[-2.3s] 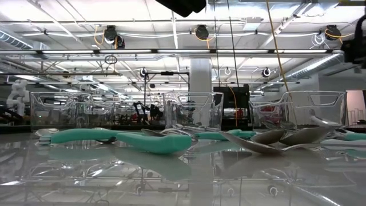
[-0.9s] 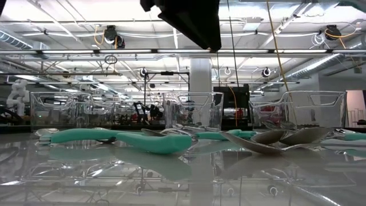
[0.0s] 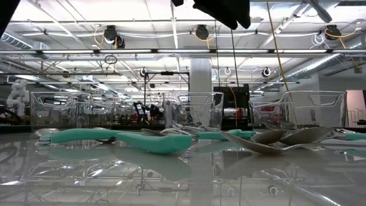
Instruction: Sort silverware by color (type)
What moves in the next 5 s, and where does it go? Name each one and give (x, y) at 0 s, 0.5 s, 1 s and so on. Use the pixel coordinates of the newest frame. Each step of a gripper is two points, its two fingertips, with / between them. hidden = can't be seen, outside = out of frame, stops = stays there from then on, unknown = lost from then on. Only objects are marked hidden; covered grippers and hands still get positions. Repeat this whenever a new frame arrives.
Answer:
spoon with grey-white handle: (309, 1) (284, 8) (253, 15) (214, 22) (205, 42) (203, 67) (201, 92) (193, 117) (192, 122) stops
robot's left gripper: (235, 27)/(246, 26) (231, 31)/(241, 31) (216, 37)/(225, 37) (193, 37)/(201, 39) (189, 33)/(197, 35) (193, 34)/(201, 35) (193, 37)/(202, 38) (194, 39)/(203, 40) (192, 39)/(200, 40) (179, 39)/(187, 41) (156, 50)/(165, 52)
robot's right gripper: outside outside (243, 7)/(244, 7) (209, 19)/(210, 20) (207, 41)/(208, 42) (201, 69)/(202, 69) (200, 87)/(202, 88) (200, 91)/(203, 92) (218, 58)/(220, 58) (281, 69)/(280, 71) (298, 55)/(293, 59)

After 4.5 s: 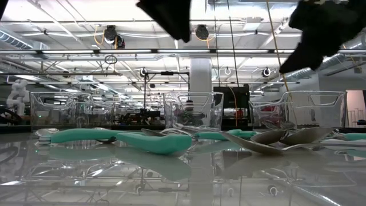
spoon with grey-white handle: (46, 136) (46, 136) (46, 136) (46, 136) (46, 136) (46, 136) (44, 136) (40, 137) (47, 124) (112, 65) (159, 41)
robot's left gripper: (179, 39)/(187, 41) (156, 50)/(165, 52) (153, 52)/(158, 56) (51, 71)/(62, 74) (23, 101)/(42, 100) (36, 123)/(54, 121) (39, 127)/(58, 125) (33, 144)/(51, 142) (45, 138)/(47, 138) (133, 57)/(134, 57) (170, 34)/(171, 34)
robot's right gripper: (281, 69)/(280, 71) (298, 55)/(293, 59) (304, 57)/(298, 61) (331, 52)/(322, 57) (331, 52)/(321, 57) (331, 53)/(321, 57) (331, 53)/(321, 57) (331, 54)/(322, 58) (331, 56)/(322, 60) stops

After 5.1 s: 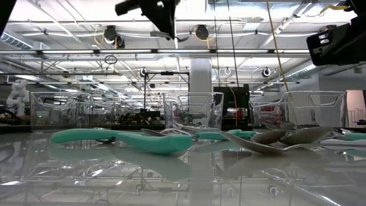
spoon with grey-white handle: (169, 36) (188, 40) (191, 45) (191, 69) (193, 92) (193, 101) (193, 112) (193, 120) stops
robot's left gripper: (171, 39)/(172, 39) (189, 43)/(190, 43) (190, 45)/(191, 45) (193, 73)/(194, 73) (194, 92)/(195, 92) (193, 100)/(195, 100) (192, 106)/(194, 106) (188, 109)/(193, 109) (189, 70)/(194, 71) (187, 40)/(193, 41) (178, 15)/(183, 16)
robot's right gripper: (332, 57)/(321, 59) (314, 57)/(306, 56) (308, 56)/(301, 55) (308, 56)/(301, 54) (309, 56)/(302, 55) (309, 56)/(302, 54) (309, 56)/(302, 55) (309, 56)/(302, 54) (305, 35)/(298, 36) (310, 29)/(302, 34) outside/(364, 48)

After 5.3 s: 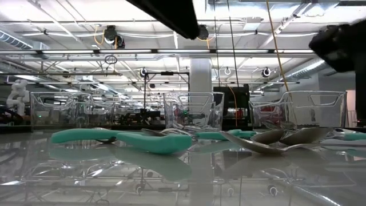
spoon with grey-white handle: (299, 145) (299, 146) (300, 148) (312, 127) (311, 47) (294, 35) (237, 9) (205, 19) (202, 40) (201, 61) (201, 80)
robot's left gripper: (190, 33)/(194, 33) outside outside (201, 67)/(201, 68) (233, 47)/(234, 47) (216, 53)/(216, 53) (191, 67)/(191, 67) (181, 44)/(181, 44) (182, 46)/(182, 46) stops
robot's right gripper: outside outside/(346, 137) outside outside (360, 50)/(357, 51) (304, 44)/(303, 44) (236, 11)/(236, 11) (206, 22)/(207, 23) (204, 48)/(205, 48) (204, 67)/(205, 67) (199, 84)/(200, 85)

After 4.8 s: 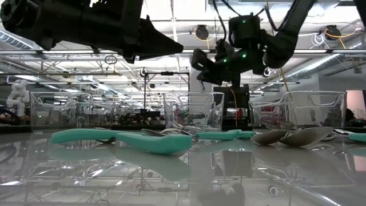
spoon with grey-white handle: (200, 74) (202, 89) (202, 107) (194, 120) stops
robot's left gripper: (182, 48)/(182, 48) (182, 49)/(182, 49) (182, 49)/(182, 49) (182, 49)/(182, 49) (175, 68)/(176, 67) (165, 62)/(165, 61) (164, 63)/(164, 62) (164, 63)/(164, 63) (166, 65)/(166, 65) (171, 71)/(171, 71) (172, 75)/(172, 74)
robot's right gripper: (199, 78)/(200, 79) (202, 87)/(203, 88) (204, 96)/(206, 96) (204, 97)/(208, 99) (207, 74)/(211, 74) (261, 76)/(258, 78) (275, 98)/(273, 99) (273, 114)/(264, 112) (288, 114)/(262, 108) (281, 118)/(256, 112) (284, 146)/(259, 139)

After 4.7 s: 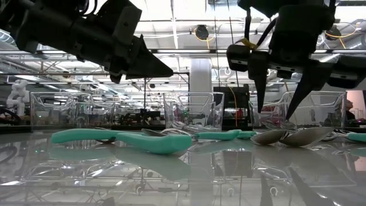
spoon with grey-white handle: (299, 136) (297, 136) (295, 136) (288, 112) (274, 51) (220, 43) (197, 30) (199, 41) (200, 59) (198, 76) (201, 98)
robot's right gripper: (282, 120)/(258, 114) (285, 157)/(264, 152) (284, 158)/(281, 158) (285, 116)/(282, 115) (276, 64)/(273, 64) (212, 41)/(212, 41) (190, 24)/(190, 25) (194, 39)/(195, 39) (197, 59)/(199, 59) (196, 75)/(197, 75) (197, 93)/(198, 93)

